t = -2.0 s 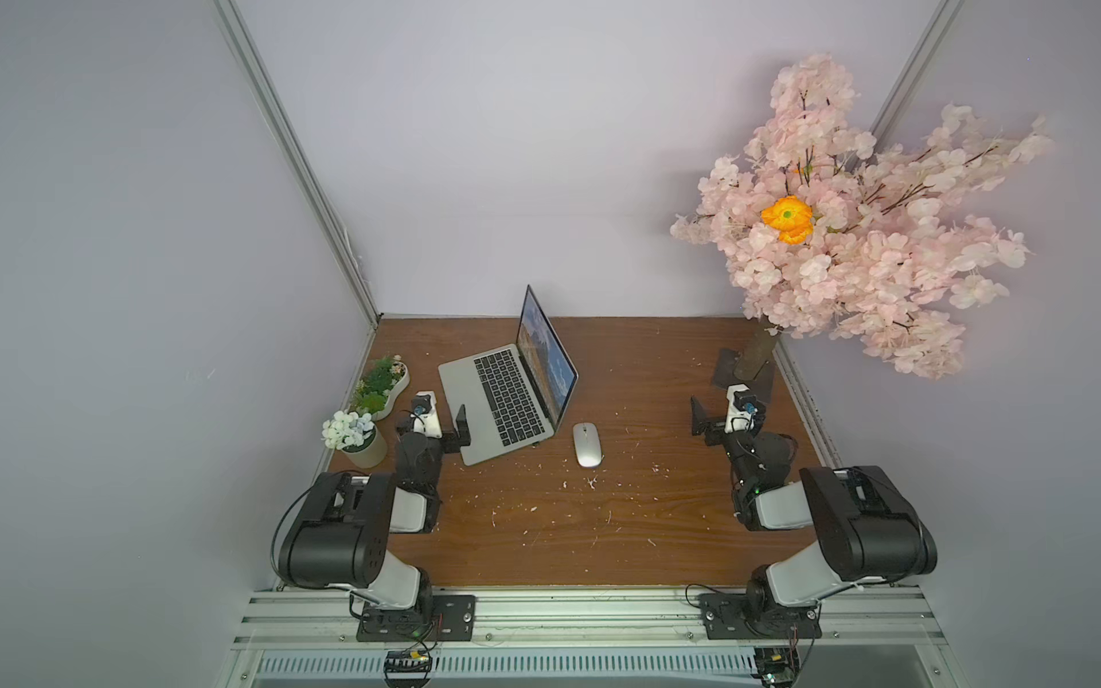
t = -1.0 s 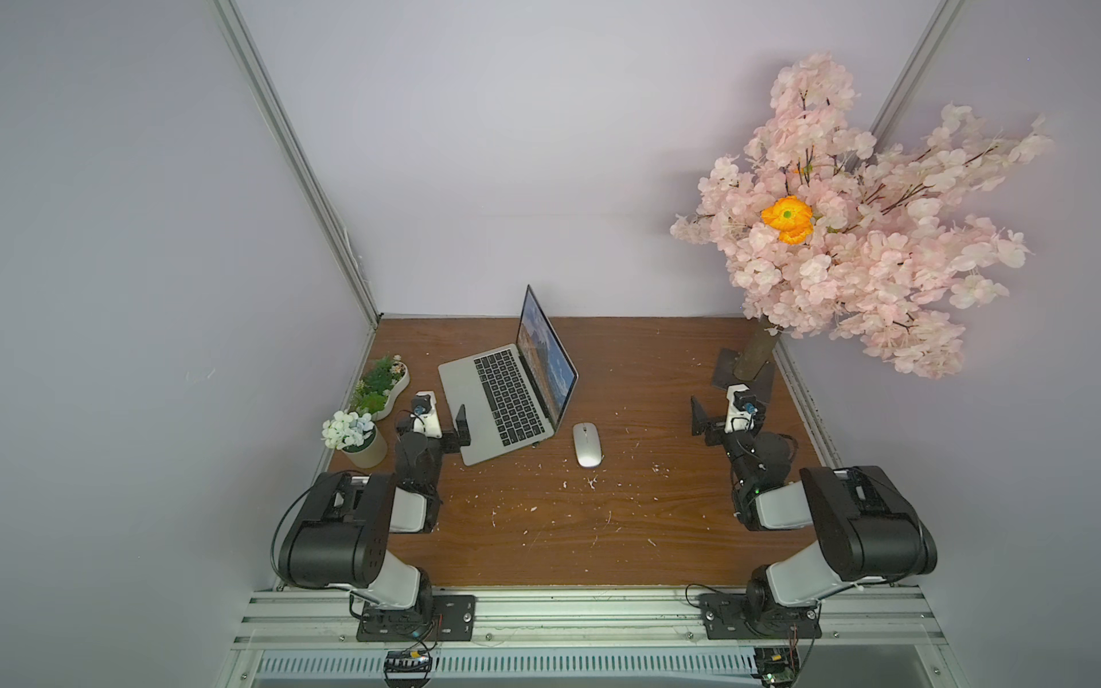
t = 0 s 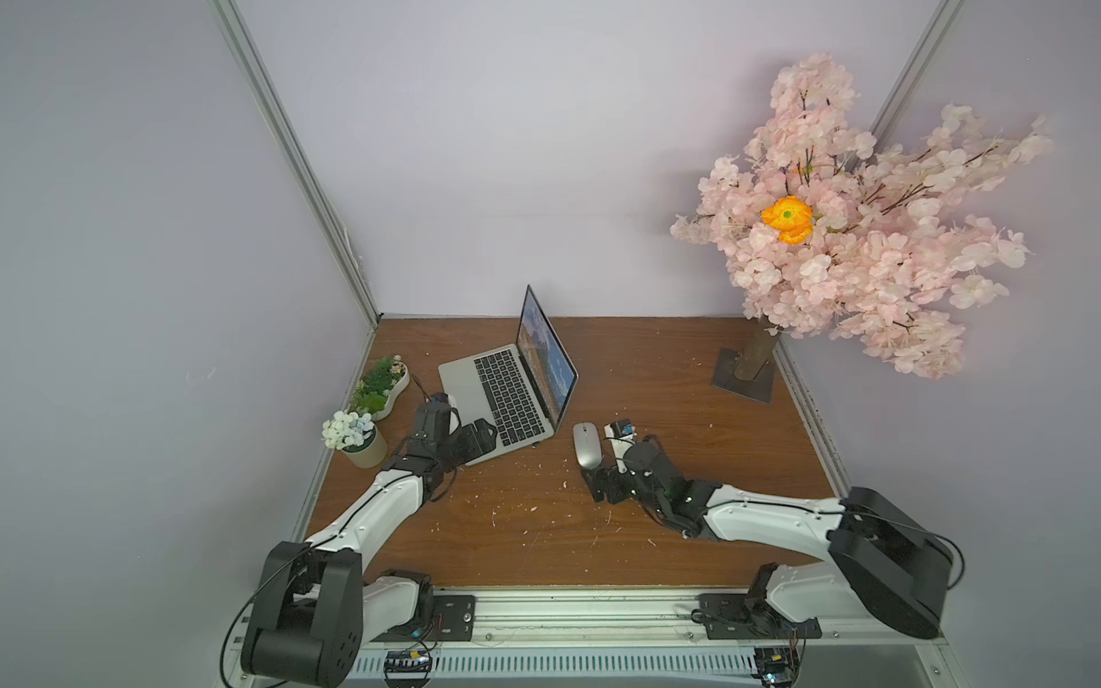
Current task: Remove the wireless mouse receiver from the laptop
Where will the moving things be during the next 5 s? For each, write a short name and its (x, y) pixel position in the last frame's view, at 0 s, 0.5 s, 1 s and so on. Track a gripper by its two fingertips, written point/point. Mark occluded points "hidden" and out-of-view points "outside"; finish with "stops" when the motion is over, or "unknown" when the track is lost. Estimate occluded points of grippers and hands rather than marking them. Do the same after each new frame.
silver wireless mouse: (587, 444) (586, 443) (584, 442) (587, 451) (596, 467) (596, 490) (593, 492) (589, 491) (592, 485) (594, 511) (595, 510)
left gripper: (480, 423)/(495, 430) (484, 432)/(497, 443) (485, 435)/(497, 446) (501, 437)/(520, 446) (550, 467)/(573, 475) (569, 481)/(587, 496) (578, 486)/(590, 500) (581, 484)/(589, 498) (581, 481)/(593, 493) (581, 505)/(591, 520) (584, 506)/(593, 522)
right gripper: (581, 471)/(611, 452) (569, 469)/(597, 456) (574, 461)/(597, 450) (582, 465)/(602, 454) (598, 482)/(611, 468) (602, 504)/(613, 489) (599, 504)/(610, 490) (597, 498)/(607, 485) (601, 470)/(610, 459) (625, 448)/(631, 442) (629, 463)/(634, 456)

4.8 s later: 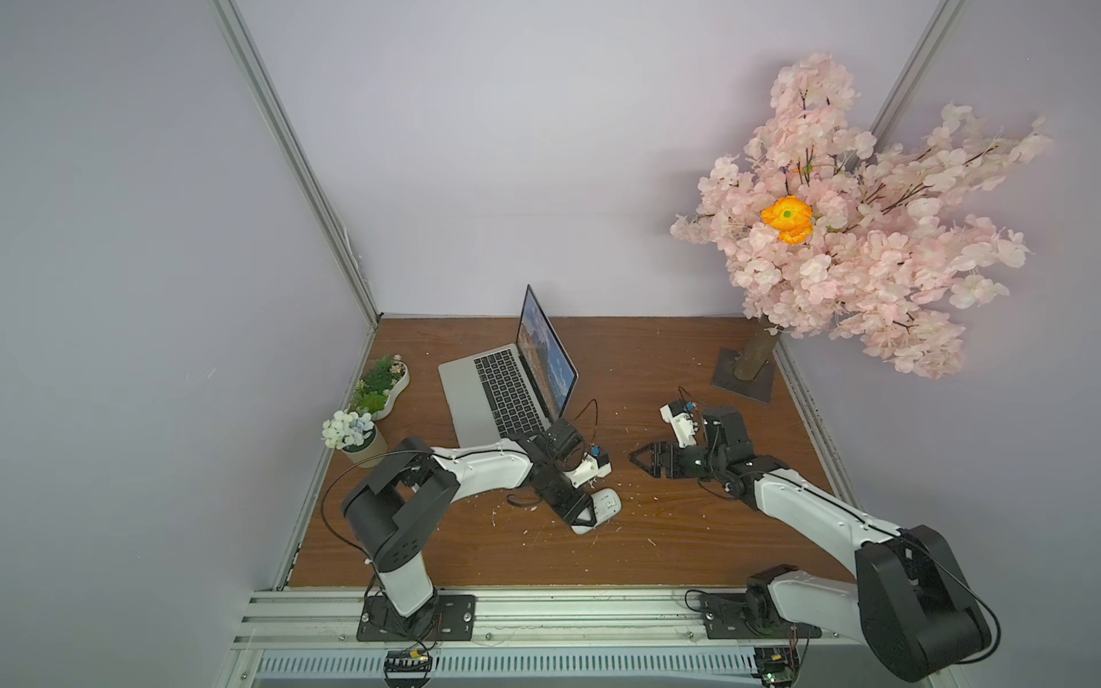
left gripper: (585, 507)/(595, 523) (583, 504)/(590, 519) (569, 481)/(575, 495) (542, 474)/(546, 487) (494, 464)/(498, 474) (475, 456)/(480, 464) (475, 448)/(480, 454) stops
right gripper: (628, 458)/(633, 451) (631, 471)/(636, 464) (621, 476)/(626, 471) (599, 490)/(604, 483) (553, 477)/(557, 471) (528, 468)/(531, 461) (526, 462)/(531, 456) (525, 457)/(532, 453) (524, 452)/(533, 449) stops

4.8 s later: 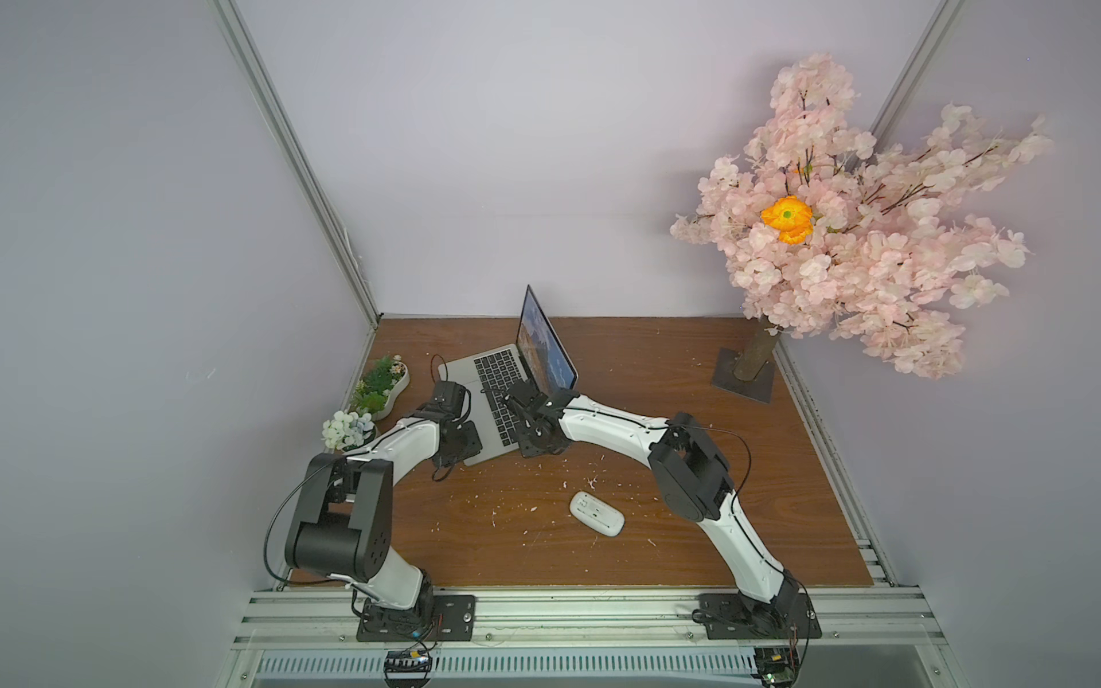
left gripper: (475, 447)/(480, 452) (475, 447)/(480, 452) (475, 447)/(480, 452) (520, 471)/(523, 477) (559, 499)/(560, 506) (565, 521)/(565, 528) (575, 509)/(575, 515) (577, 506)/(577, 512) (573, 525)/(573, 532) (585, 558)/(585, 565) (592, 552)/(592, 559)
right gripper: (530, 447)/(537, 444) (535, 456)/(540, 452) (540, 464)/(544, 461) (579, 476)/(583, 472) (615, 488)/(619, 485) (621, 499)/(624, 496) (614, 510)/(617, 506) (613, 513)/(614, 508) (612, 498)/(613, 492) (599, 480)/(601, 475) (600, 490)/(602, 485)

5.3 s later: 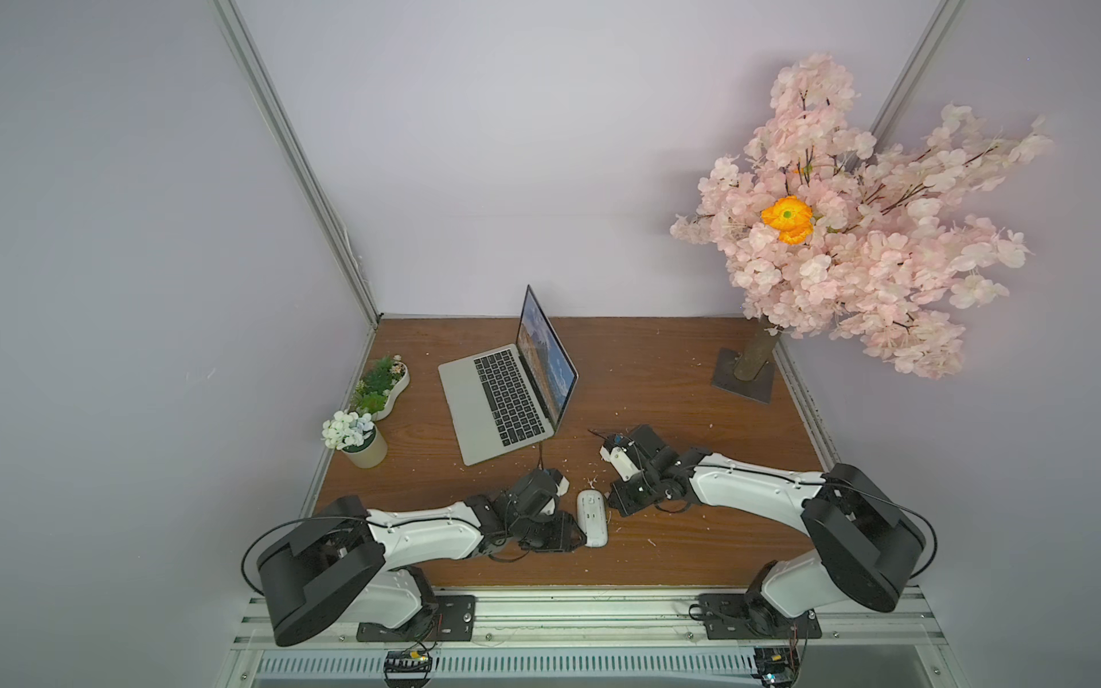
silver wireless mouse: (592, 518) (597, 501) (602, 499) stops
left gripper: (585, 537)/(585, 544) (590, 514)/(590, 521) (585, 508)/(585, 515) (590, 497)/(591, 508) (596, 489)/(597, 505) stops
right gripper: (607, 502)/(609, 497) (616, 530)/(618, 525) (607, 527)/(609, 522) (611, 511)/(613, 506) (616, 495)/(618, 490) (621, 481)/(623, 476) (620, 475)/(622, 471) (618, 467)/(620, 463) (618, 460)/(619, 456) (618, 471)/(619, 467) (618, 493)/(619, 488)

